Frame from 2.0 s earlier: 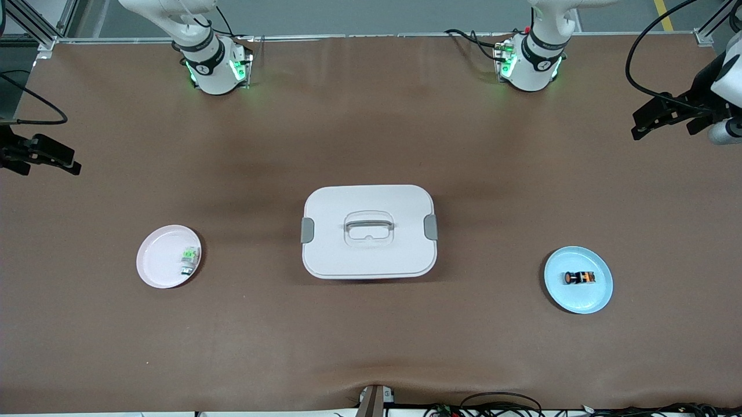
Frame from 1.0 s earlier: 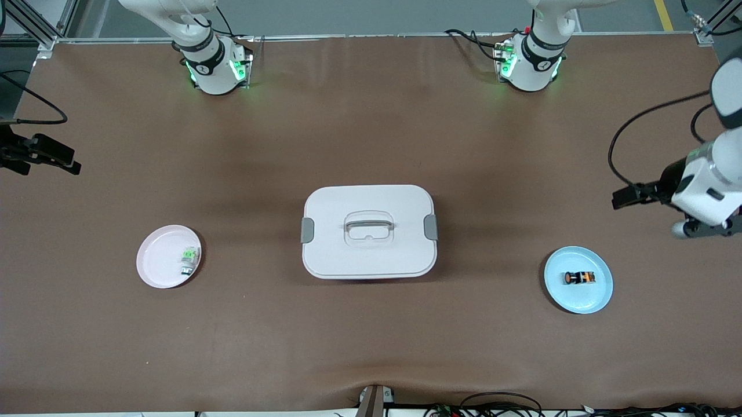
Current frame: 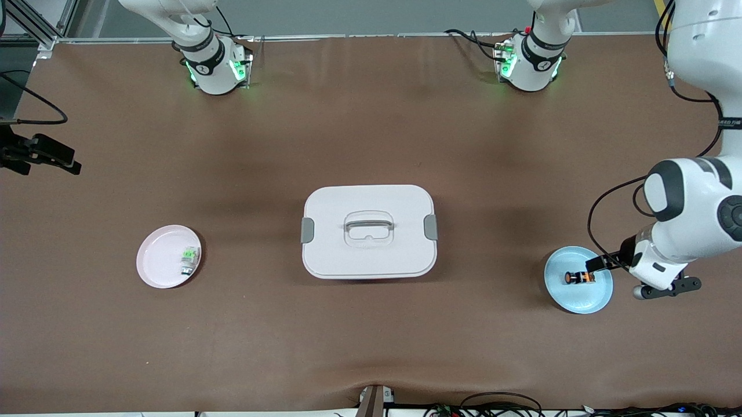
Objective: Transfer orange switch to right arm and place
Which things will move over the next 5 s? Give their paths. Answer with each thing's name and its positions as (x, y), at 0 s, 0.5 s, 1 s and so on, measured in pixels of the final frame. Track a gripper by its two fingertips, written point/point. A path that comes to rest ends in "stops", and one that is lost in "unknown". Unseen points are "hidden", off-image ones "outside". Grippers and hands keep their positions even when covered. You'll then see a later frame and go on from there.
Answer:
robot's left gripper: (590, 269)/(622, 263) (578, 279)/(609, 274) (573, 279)/(604, 275) (566, 279)/(598, 278) (565, 279)/(596, 280) (565, 279)/(592, 279) (567, 281)/(591, 282) (565, 273)/(591, 275) (525, 251)/(551, 251) (466, 223)/(489, 216) (412, 196)/(433, 181)
robot's right gripper: (30, 170)/(77, 170) (30, 170)/(77, 170) (30, 170)/(77, 170) (30, 170)/(77, 170) (30, 170)/(77, 170) (30, 170)/(77, 170) (30, 170)/(77, 170) (30, 170)/(77, 170) (20, 170)/(67, 171) (13, 169)/(61, 170) (9, 169)/(59, 169)

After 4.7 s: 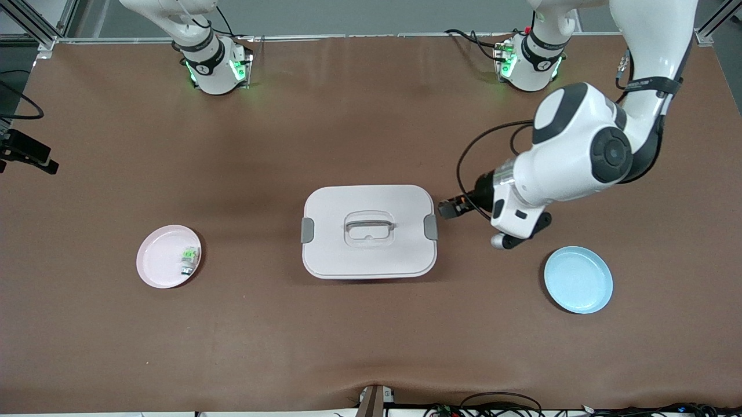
robot's left gripper: (440, 211)/(462, 199) (382, 186)/(403, 168) (331, 171)/(347, 150) (303, 164)/(317, 141) (294, 154)/(306, 130) stops
robot's right gripper: (5, 168)/(54, 170) (30, 170)/(77, 169) (112, 181)/(137, 180) (184, 167)/(202, 165) (252, 155)/(274, 149) (268, 151)/(292, 144) (279, 145)/(304, 137) (284, 146)/(310, 139) (290, 150)/(316, 142) (303, 148)/(318, 144) (305, 148)/(317, 145)

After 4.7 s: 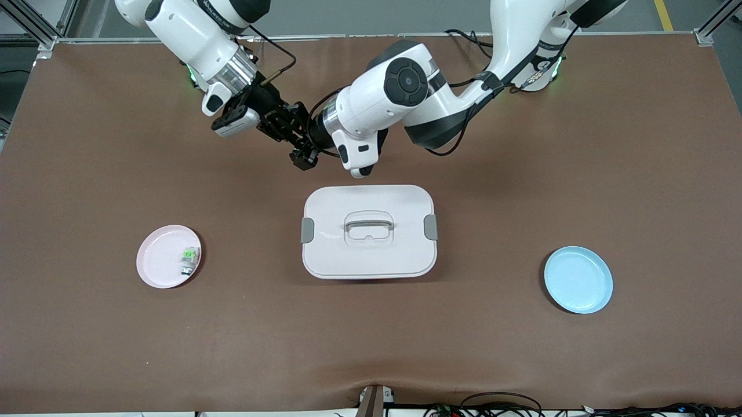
orange and black switch: (303, 146) (303, 147) (301, 150) (254, 163) (192, 190) (143, 232) (139, 259) (152, 264) (159, 259) stops
robot's left gripper: (295, 159)/(307, 135) (294, 160)/(308, 133) (306, 168)/(322, 135) (374, 197)/(393, 165) (477, 228)/(503, 197) (550, 238)/(584, 217) (599, 220)/(641, 208) (622, 191)/(673, 181) (633, 164)/(685, 158) (629, 152)/(681, 147) (637, 132)/(690, 131)
robot's right gripper: (305, 148)/(317, 145) (305, 148)/(317, 145) (306, 148)/(318, 144) (273, 159)/(286, 149) (185, 193)/(196, 180) (121, 244)/(127, 228) (134, 272)/(139, 257) (143, 271)/(148, 258) (153, 265)/(159, 253) (156, 265)/(162, 252) (159, 269)/(169, 241)

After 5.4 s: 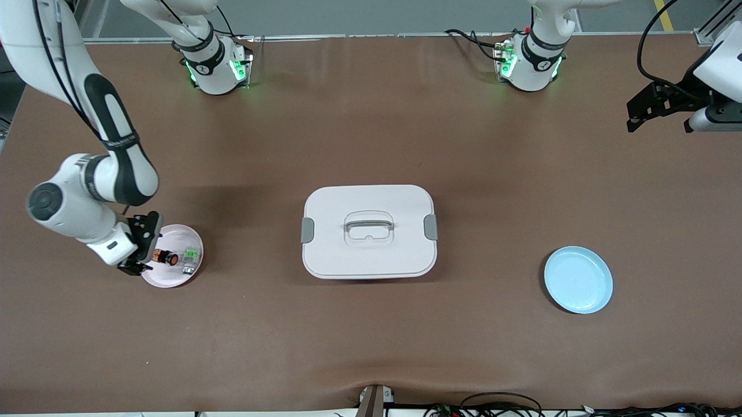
robot's right gripper: (147, 268)/(156, 237) (106, 264)/(126, 231) (85, 248)/(124, 229) (77, 233)/(123, 226) (51, 228)/(96, 227) (28, 212)/(77, 210) (22, 188)/(70, 188) (23, 179)/(65, 182) (41, 173)/(87, 174) (40, 169)/(86, 170) (45, 161)/(90, 162)

